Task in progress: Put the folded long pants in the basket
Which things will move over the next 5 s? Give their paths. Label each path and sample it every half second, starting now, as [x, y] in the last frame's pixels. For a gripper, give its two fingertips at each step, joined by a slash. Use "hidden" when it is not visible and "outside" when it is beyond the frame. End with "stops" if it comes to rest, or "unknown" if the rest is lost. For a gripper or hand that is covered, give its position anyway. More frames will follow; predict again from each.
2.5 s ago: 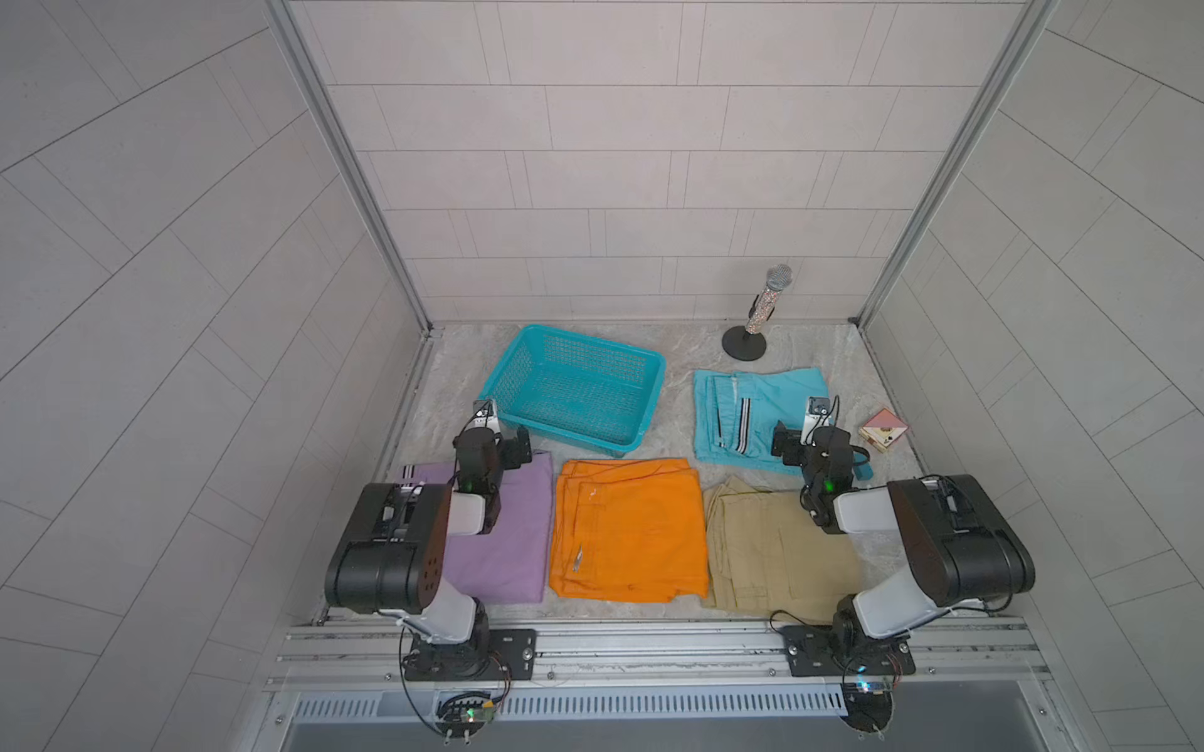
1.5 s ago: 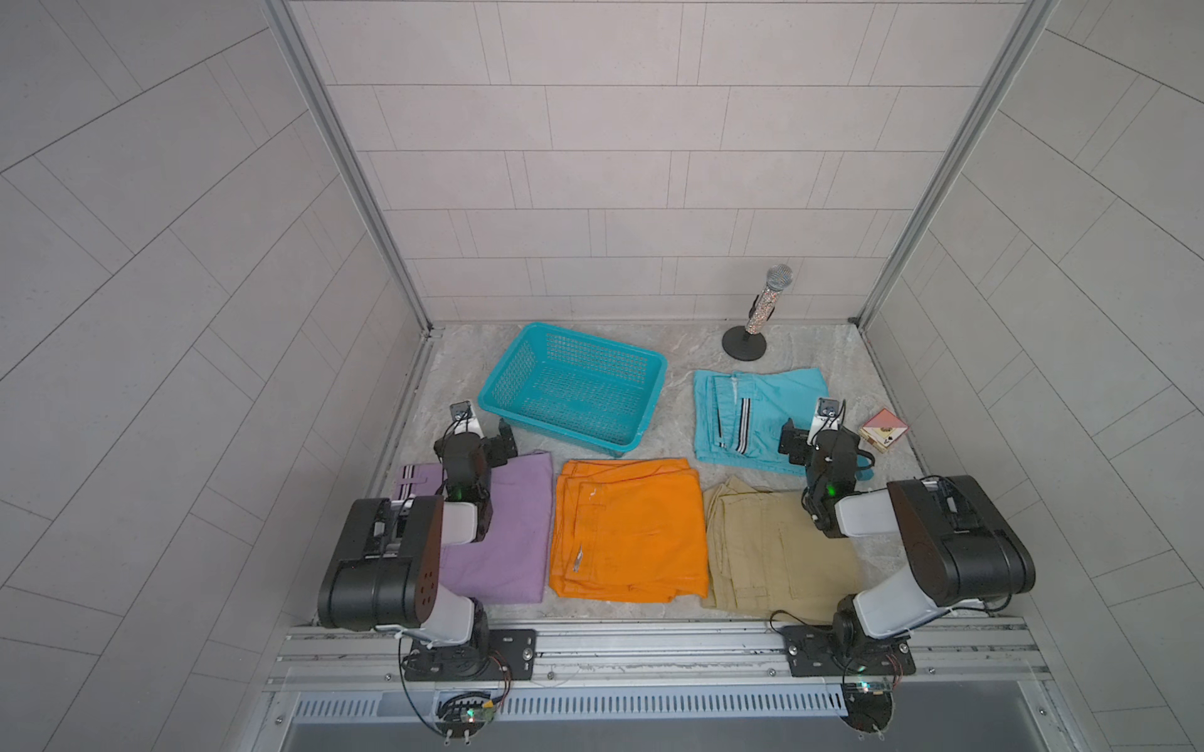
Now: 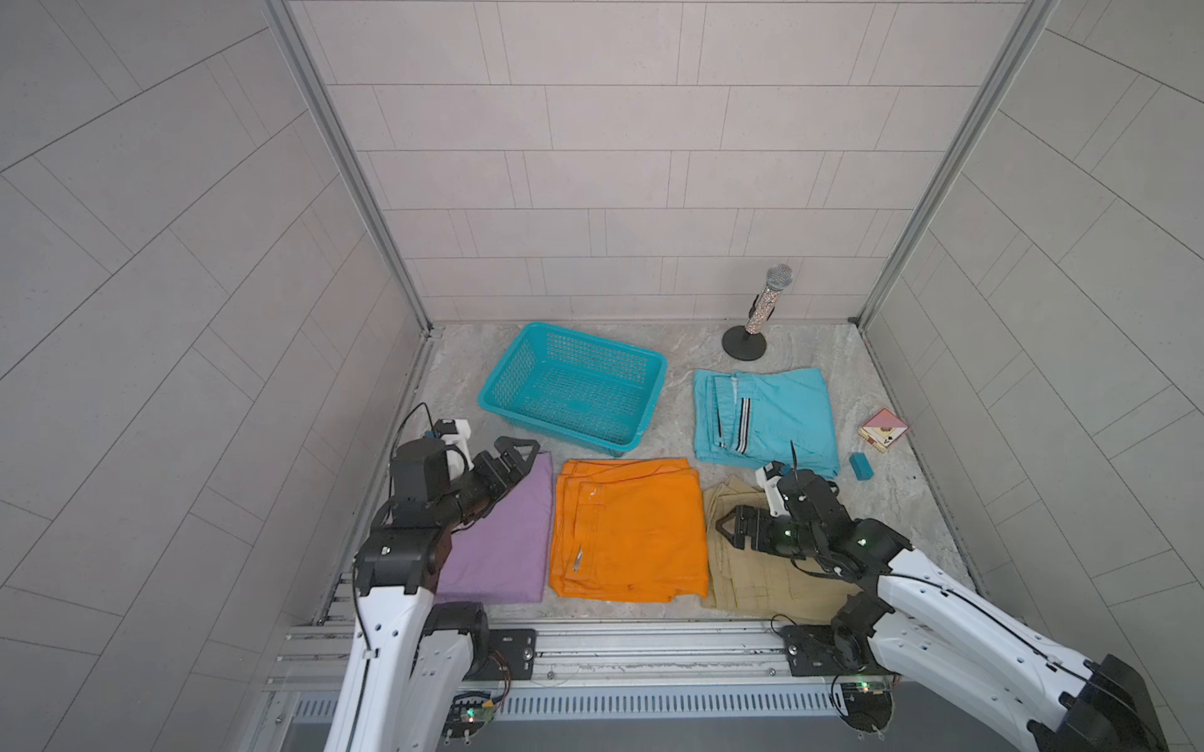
orange folded pants: [628, 528] [628, 528] [628, 528] [628, 528] [651, 526] [647, 526] [628, 488] [610, 450] [593, 417] [586, 405] [578, 393]
khaki folded pants: [783, 549] [804, 542] stops
left gripper: [502, 440]/[538, 446] [540, 460]/[566, 479] [554, 468]/[578, 492] [555, 474]/[579, 496] [572, 483]/[593, 506] [591, 487]/[608, 506] [579, 450]/[592, 465] [568, 413]/[577, 424] [558, 381]/[564, 389] [557, 371]/[562, 378] [556, 360]/[560, 367]
right gripper: [717, 526]/[739, 508] [745, 506]/[768, 483] [719, 504]/[740, 480] [677, 525]/[694, 500] [705, 528]/[713, 515] [702, 528]/[707, 519] [680, 491]/[685, 483] [659, 454]/[663, 446] [640, 424]/[643, 416] [631, 417]/[634, 409] [622, 410]/[625, 401]

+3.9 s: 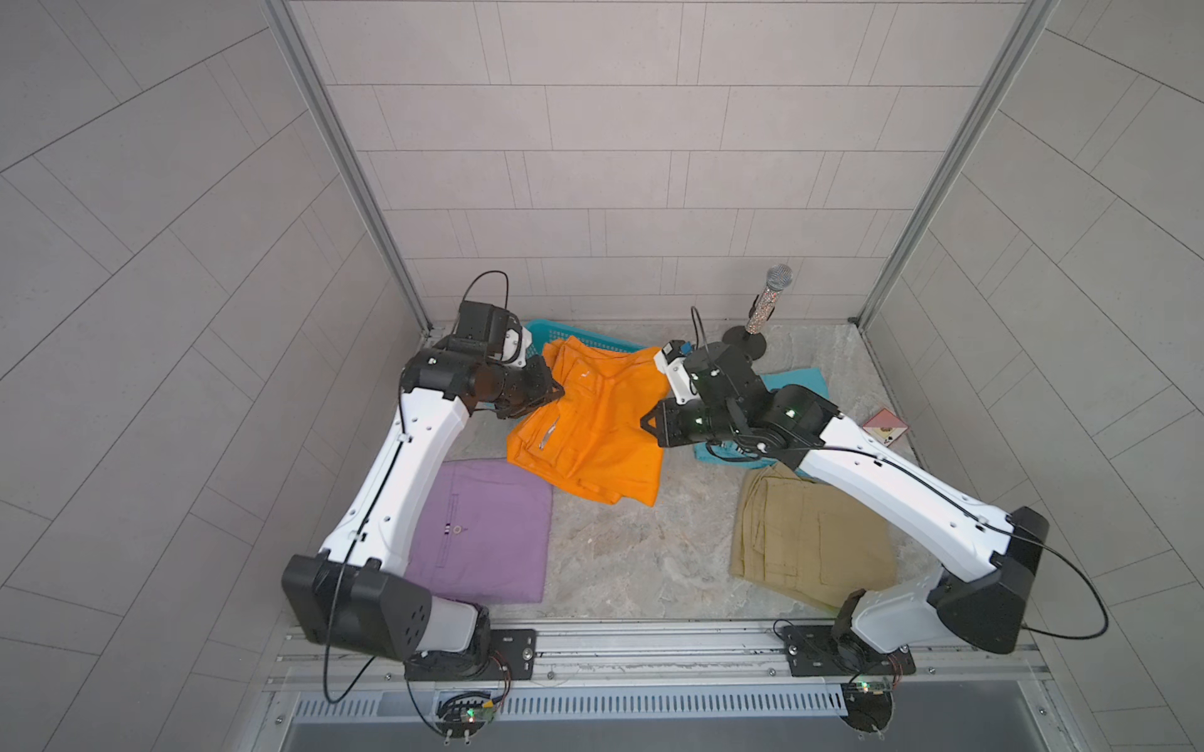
orange folded pants: [595, 419] [587, 407] [580, 395] [575, 383] [583, 369] [590, 374] [586, 380] [588, 390] stops
left gripper: [559, 384]/[564, 391] [557, 373]/[562, 380] [556, 362]/[560, 370] [555, 351]/[559, 359] [558, 341]/[562, 348] [559, 353]/[563, 361] [550, 357]/[548, 371] [544, 356]/[537, 372] [543, 335]/[530, 356] [568, 350]/[557, 371] [546, 302]/[554, 332]
right gripper: [641, 425]/[645, 417] [633, 418]/[636, 410] [624, 411]/[626, 403] [619, 403]/[620, 394] [627, 390]/[627, 381] [627, 399]/[627, 390] [628, 396]/[626, 385] [633, 396]/[627, 382] [634, 377]/[628, 359] [622, 402]/[615, 381] [610, 393]/[605, 366]

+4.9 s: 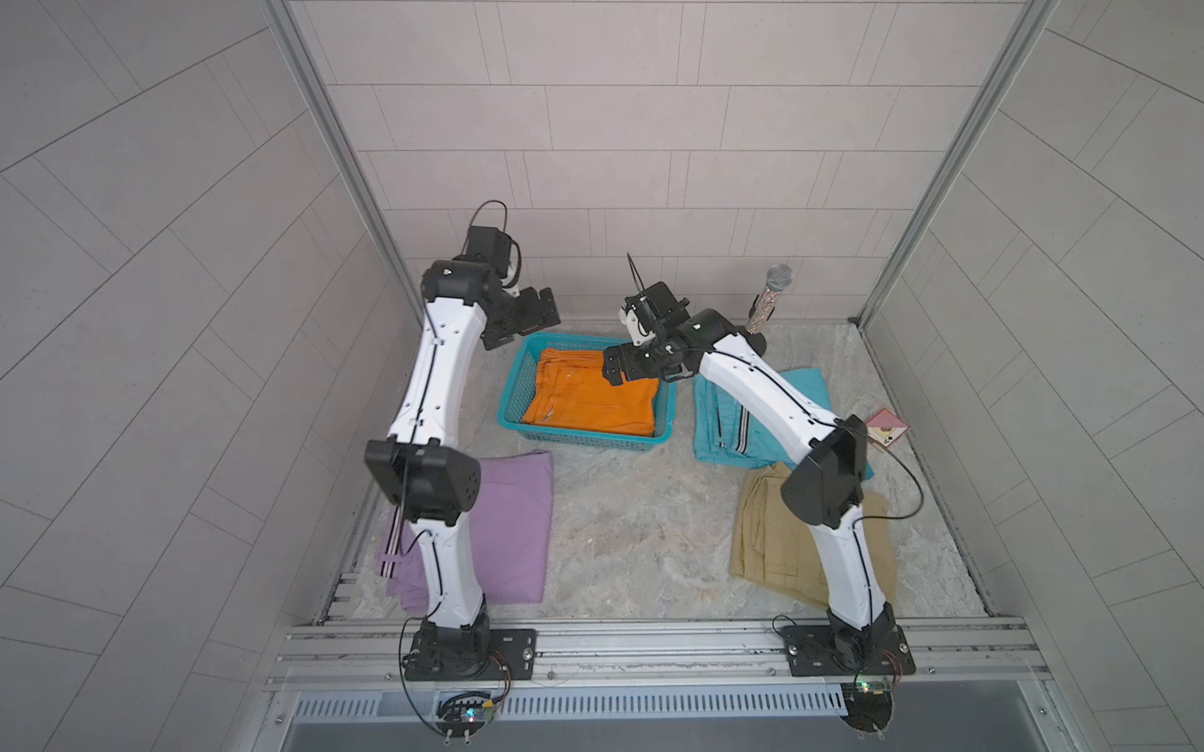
purple folded pants: [470, 530] [488, 530] [505, 530] [523, 530] [573, 526] [623, 523] [618, 486] [613, 450] [608, 414] [600, 400] [592, 392]
left gripper: [551, 291]/[559, 321] [524, 346]/[537, 375] [496, 400]/[515, 428] [468, 455]/[493, 481] [514, 465]/[533, 487] [559, 476]/[574, 493] [558, 444]/[570, 457] [557, 412]/[566, 422] [557, 380]/[563, 387] [558, 368]/[562, 376] [559, 360]/[561, 369]
right gripper: [611, 384]/[606, 355] [606, 434]/[603, 412] [600, 484]/[601, 468] [595, 534]/[598, 525] [641, 532]/[643, 523] [687, 530]/[689, 521] [684, 494]/[685, 485] [680, 459]/[682, 449] [677, 423]/[679, 414] [655, 411]/[655, 401] [634, 403]/[632, 394]

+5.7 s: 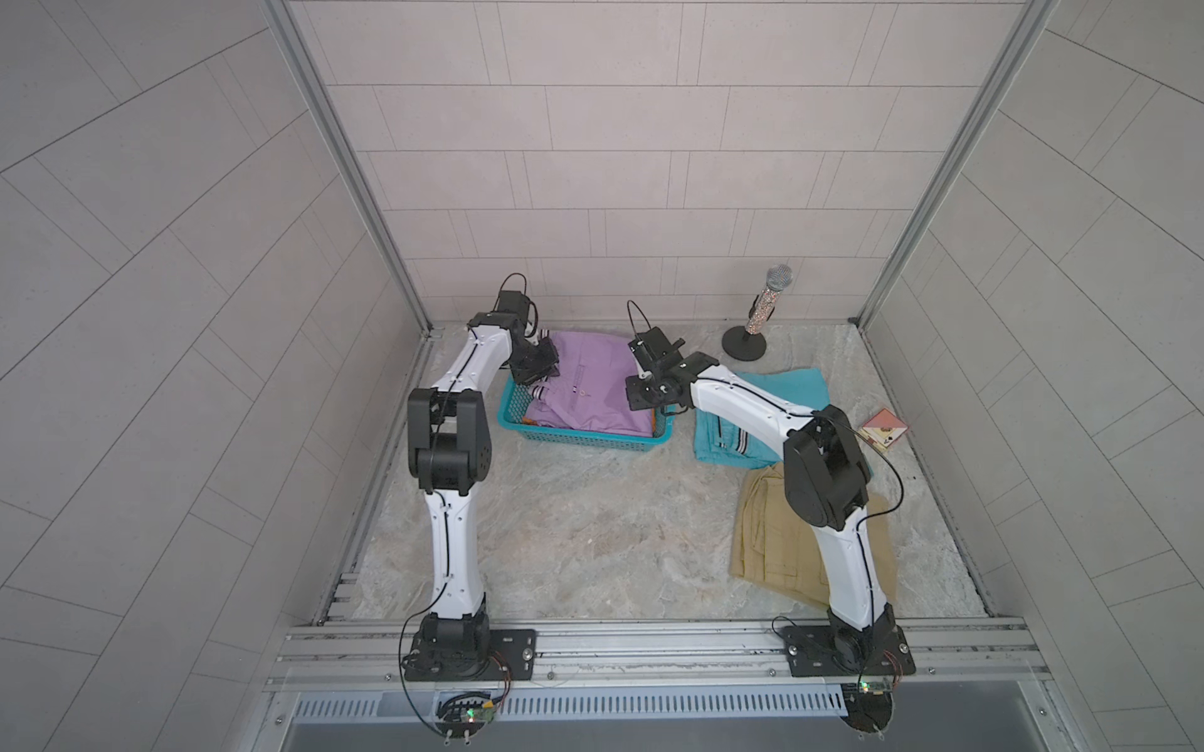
left gripper: [555, 363]/[557, 372] [555, 368]/[555, 378] [556, 360]/[553, 376] [558, 364]/[556, 383] [549, 378]/[540, 398] [556, 393]/[549, 416] [576, 319]/[569, 338] [581, 345]/[570, 362] [616, 328]/[612, 360] [649, 430]/[652, 464] [707, 481]/[714, 513]
right gripper: [628, 404]/[628, 395] [634, 414]/[632, 402] [634, 411]/[632, 395] [627, 426]/[622, 404] [610, 433]/[603, 407] [619, 436]/[613, 412] [619, 381]/[613, 359] [621, 389]/[615, 368] [651, 365]/[642, 343] [770, 402]/[767, 369] [798, 450]/[797, 418]

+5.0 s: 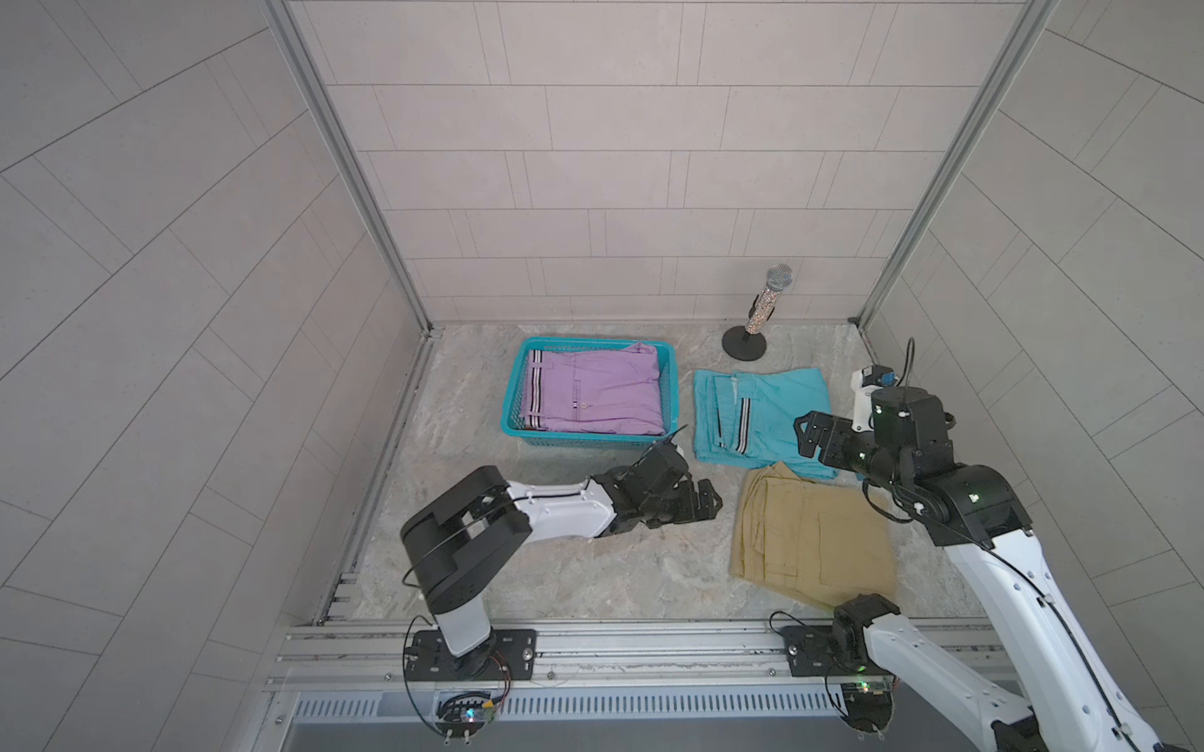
khaki folded pants: [813, 540] [805, 540] [746, 544] [659, 533] [642, 524] [643, 509] [636, 419] [600, 382] [596, 388] stops
left gripper: [711, 483]/[719, 515] [744, 499]/[750, 522] [684, 523]/[688, 535] [597, 531]/[601, 539] [579, 526]/[583, 533] [579, 508]/[583, 515] [574, 410]/[579, 417] [551, 359]/[555, 368] [550, 363]/[554, 379] [550, 365]/[556, 386] [543, 376]/[548, 401]
right gripper: [800, 453]/[798, 421] [797, 456]/[793, 424] [788, 466]/[783, 436] [722, 505]/[733, 479] [669, 502]/[684, 485] [674, 489]/[677, 481] [668, 404]/[672, 397] [638, 370]/[638, 361] [631, 384]/[632, 370] [631, 396]/[631, 375] [624, 407]/[618, 385]

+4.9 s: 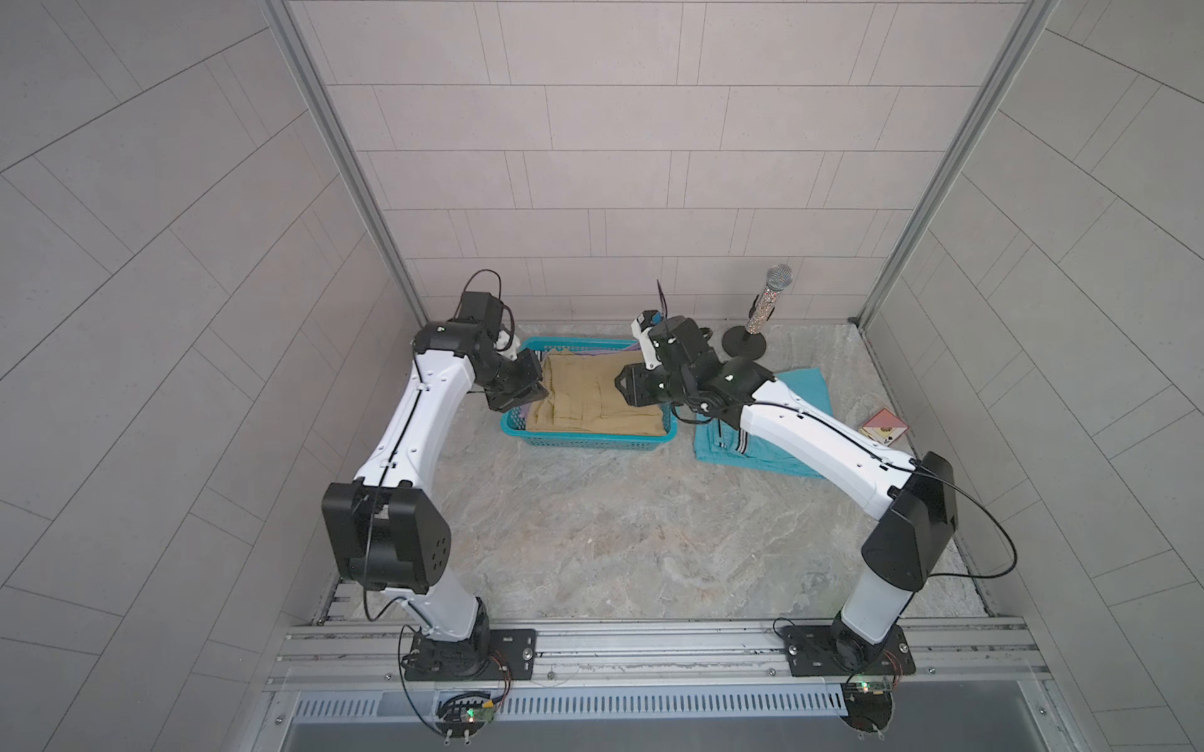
turquoise folded pants: [764, 419] [764, 419] [764, 419] [764, 419] [764, 419] [764, 419] [764, 419] [756, 422] [756, 474] [735, 506] [715, 508]
left gripper: [540, 372]/[546, 395] [554, 393]/[560, 425] [552, 346]/[553, 372] [569, 349]/[567, 379] [566, 359]/[571, 384] [557, 419]/[578, 439] [557, 448]/[581, 468] [560, 452]/[586, 472] [604, 464]/[628, 485] [642, 481]/[662, 505] [654, 503]/[662, 515]
right gripper: [625, 400]/[617, 380] [623, 434]/[622, 408] [614, 402]/[614, 377] [608, 394]/[608, 369] [659, 399]/[665, 373] [754, 458]/[776, 437] [763, 454]/[786, 437] [770, 465]/[783, 453] [777, 519]/[789, 505] [764, 558]/[778, 544] [734, 555]/[759, 537]

